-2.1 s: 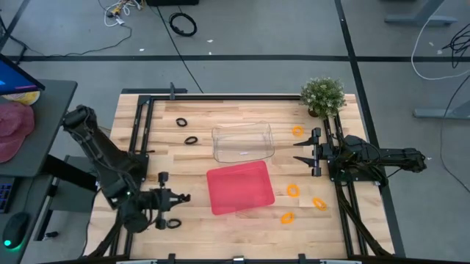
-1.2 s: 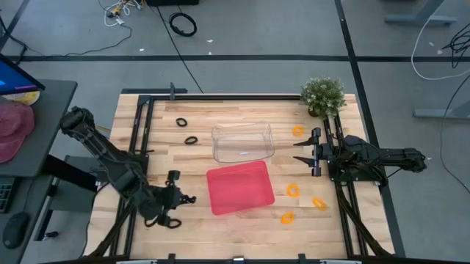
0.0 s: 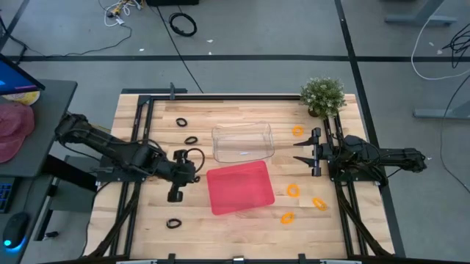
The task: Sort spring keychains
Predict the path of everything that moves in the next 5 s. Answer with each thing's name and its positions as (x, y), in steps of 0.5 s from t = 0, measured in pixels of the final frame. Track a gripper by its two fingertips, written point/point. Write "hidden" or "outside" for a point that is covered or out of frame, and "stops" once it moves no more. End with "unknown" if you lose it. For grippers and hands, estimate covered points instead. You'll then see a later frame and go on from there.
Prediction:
black spring keychain: (195, 179) (201, 177) (207, 175) (209, 175) (209, 176) (208, 178) (207, 185) (211, 184) (215, 182) stops
robot's left gripper: (194, 180)/(194, 181) (205, 182)/(204, 183) (207, 176)/(207, 176) (208, 174)/(208, 175) (208, 174)/(208, 175) (206, 181)/(206, 181) (206, 185)/(205, 185) (207, 185)/(207, 185) (214, 182)/(214, 183) (217, 183)/(217, 184) (217, 183)/(217, 184)

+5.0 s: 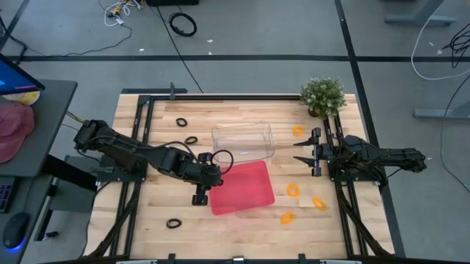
robot's left gripper: (217, 183)/(217, 184) (217, 181)/(217, 186) (218, 177)/(217, 190) (218, 176)/(217, 191) (218, 176)/(216, 191) (206, 176)/(204, 191) (193, 190)/(190, 205) (180, 196)/(176, 211) (171, 202)/(166, 217) (167, 206)/(162, 221) (163, 207)/(161, 222)

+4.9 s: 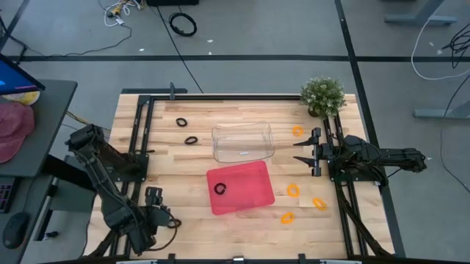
robot's left gripper: (164, 207)/(161, 222) (161, 209)/(159, 224) (164, 212)/(162, 227) (166, 213)/(164, 228) (169, 216)/(167, 230) (172, 215)/(169, 229) (175, 216)/(173, 230) (177, 215)/(175, 229) stops

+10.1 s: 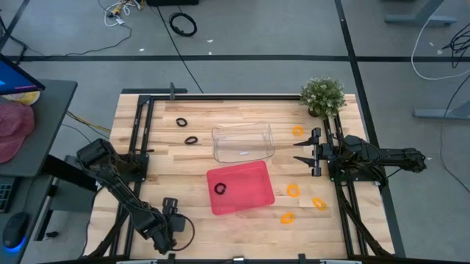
black spring keychain: hidden hidden hidden (178, 224) (178, 225) (182, 224) (188, 219) (194, 210) (207, 203) (218, 191) (222, 179)
robot's left gripper: (174, 218)/(172, 230) (174, 219)/(172, 231) (174, 218)/(172, 230) (175, 218)/(173, 230) (175, 226)/(175, 227) (177, 225)/(177, 226) (183, 222)/(183, 223) (189, 212)/(189, 213) (207, 200)/(207, 201) (217, 192)/(217, 193) (220, 178)/(220, 179)

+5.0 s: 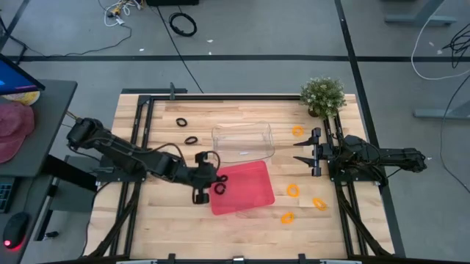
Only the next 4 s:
robot's left gripper: (220, 178)/(220, 179) (220, 173)/(220, 174) (221, 172)/(221, 178) (220, 168)/(221, 183) (214, 175)/(214, 190) (197, 185)/(196, 200) (179, 193)/(177, 208) (171, 196)/(169, 211) (172, 191)/(171, 207)

